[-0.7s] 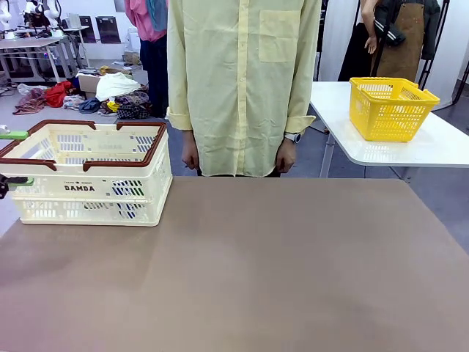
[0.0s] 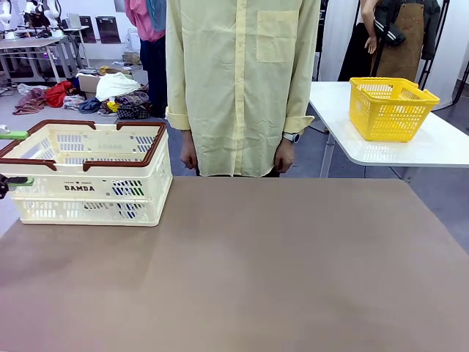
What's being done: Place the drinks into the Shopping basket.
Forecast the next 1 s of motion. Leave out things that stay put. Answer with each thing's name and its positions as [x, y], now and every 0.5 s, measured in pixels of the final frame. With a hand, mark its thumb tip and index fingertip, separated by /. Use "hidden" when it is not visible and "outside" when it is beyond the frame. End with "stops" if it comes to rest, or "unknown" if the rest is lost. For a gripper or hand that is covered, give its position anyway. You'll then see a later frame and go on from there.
human hand on the left: [195, 166]/[191, 169] [191, 165]/[186, 167] [180, 164]/[176, 166]
human hand on the right: [276, 168]/[279, 172] [270, 168]/[274, 172] [261, 168]/[265, 172]

